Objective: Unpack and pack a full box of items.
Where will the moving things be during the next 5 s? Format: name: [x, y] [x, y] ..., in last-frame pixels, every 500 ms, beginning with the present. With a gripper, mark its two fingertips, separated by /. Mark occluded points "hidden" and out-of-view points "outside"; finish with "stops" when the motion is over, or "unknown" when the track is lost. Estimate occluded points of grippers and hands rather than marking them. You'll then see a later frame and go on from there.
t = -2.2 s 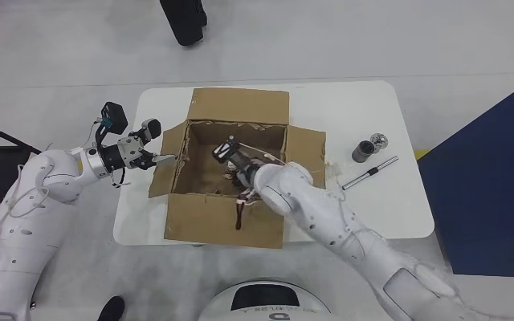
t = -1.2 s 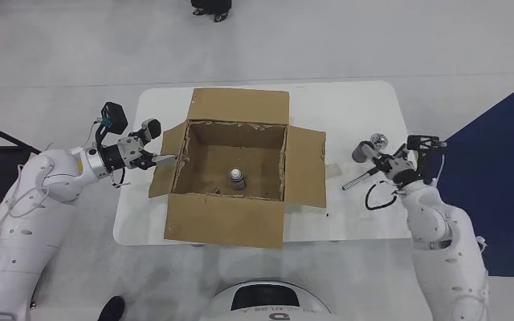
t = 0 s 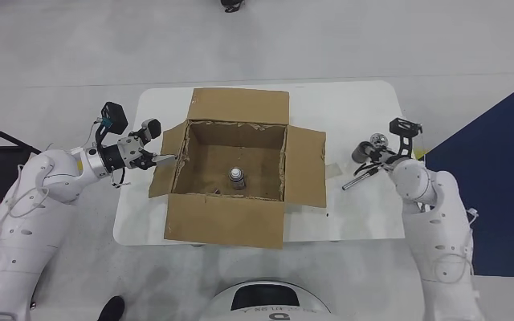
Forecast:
dark hollow cylinder: [362, 152] [358, 155] [341, 158] [305, 161] [270, 160] [253, 156] stops
robot's right gripper: [366, 148]/[380, 152] [362, 153]/[374, 156] [363, 153]/[364, 153] [346, 140]/[347, 139] [276, 149]/[277, 148] [254, 149]/[255, 148] [251, 152]/[257, 147] [246, 150]/[258, 140] [356, 135]/[375, 135] [373, 131]/[406, 140] [368, 133]/[398, 140]

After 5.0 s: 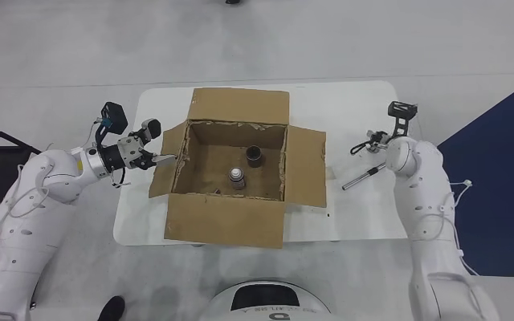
shiny flanged metal part: [377, 144] [379, 140] [334, 140] [279, 165] [260, 177] [258, 181] [260, 185] [264, 191] [267, 194] stops
robot's right gripper: [368, 133]/[398, 140] [374, 132]/[392, 136] [327, 138]/[345, 129] [257, 166]/[272, 149] [241, 176]/[253, 160] [243, 177]/[257, 158] [242, 180]/[262, 154] [299, 148]/[338, 127] [353, 150]/[400, 153] [354, 160]/[400, 173] [361, 161]/[381, 170]

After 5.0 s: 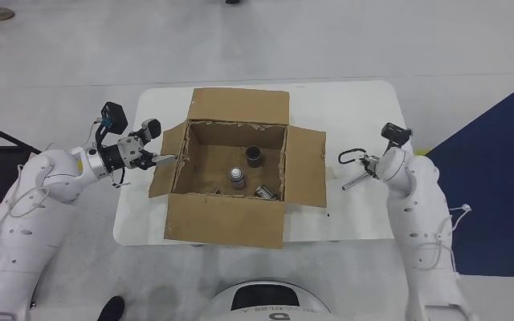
metal rod with black band: [370, 173] [370, 173] [371, 173] [373, 174] [368, 172] [359, 170] [351, 165] [349, 163] [349, 162] [347, 157] [334, 155]
robot's right gripper: [361, 161]/[381, 170] [366, 162]/[383, 172] [369, 165]/[383, 173] [377, 168]/[377, 168] [374, 165]/[374, 165] [362, 164]/[362, 164] [347, 155]/[347, 156] [347, 154]/[347, 154] [347, 154]/[347, 154] [345, 147]/[345, 147] [327, 145]/[327, 146]

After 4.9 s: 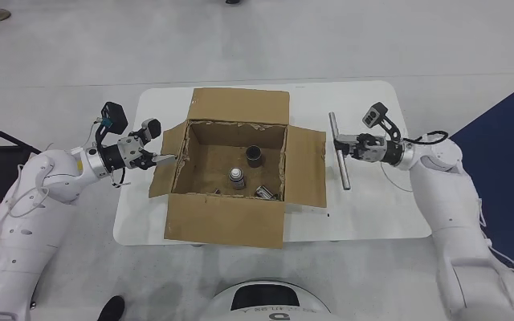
small spray can: [237, 178] [237, 178] [237, 178] [237, 178] [237, 178] [232, 172] [229, 160] [233, 156] stops
metal rod with black band: [340, 151] [319, 161] [302, 159] [274, 159] [247, 158] [242, 157] [243, 161] stops
robot's right gripper: [333, 141]/[333, 142] [309, 150]/[308, 151] [306, 150]/[306, 150] [277, 153]/[277, 153] [244, 150]/[245, 150] [242, 151]/[243, 151] [245, 158]/[246, 158] [239, 144]/[265, 148] [319, 144]/[316, 152] [318, 140]/[321, 160] [343, 129]/[318, 148]

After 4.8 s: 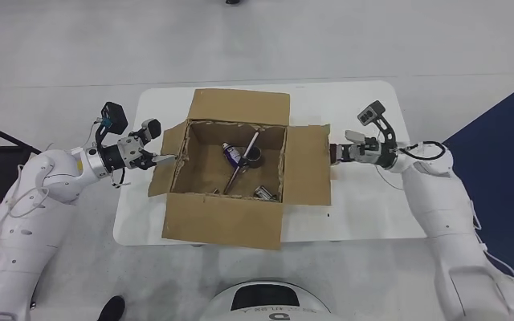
cardboard box: [233, 166] [227, 167] [227, 167] [226, 167] [224, 167] [225, 167] [227, 167] [228, 168] [228, 172] [227, 176] [227, 179]
robot's left gripper: [158, 122]/[176, 159] [158, 122]/[176, 159] [116, 122]/[146, 151] [118, 155]/[150, 177] [129, 141]/[158, 162] [134, 118]/[159, 151] [166, 116]/[187, 153] [175, 118]/[196, 154] [175, 119]/[197, 155] [179, 123]/[197, 162] [166, 135]/[183, 177]
robot's right gripper: [345, 133]/[322, 153] [282, 130]/[277, 146] [240, 142]/[256, 158] [236, 142]/[254, 156] [238, 136]/[256, 151] [248, 130]/[261, 147] [254, 127]/[265, 146] [301, 78]/[302, 109] [298, 72]/[288, 105] [300, 84]/[285, 116] [264, 105]/[269, 131]

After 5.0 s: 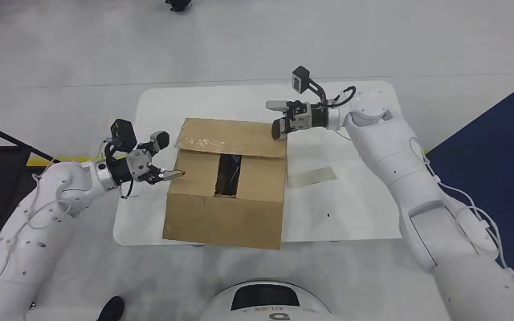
cardboard box: [227, 179] [227, 179] [227, 179] [228, 172] [229, 166] stops
robot's left gripper: [166, 133]/[183, 174] [144, 162]/[157, 207] [151, 168]/[160, 214] [169, 164]/[178, 208] [154, 131]/[169, 176] [162, 111]/[184, 147] [173, 115]/[195, 150] [177, 113]/[198, 147] [165, 108]/[191, 136] [165, 105]/[185, 127] [190, 115]/[205, 152]
robot's right gripper: [265, 104]/[270, 131] [255, 105]/[264, 131] [251, 108]/[261, 132] [255, 109]/[264, 134] [288, 82]/[274, 108] [308, 89]/[288, 111] [307, 93]/[290, 115] stops

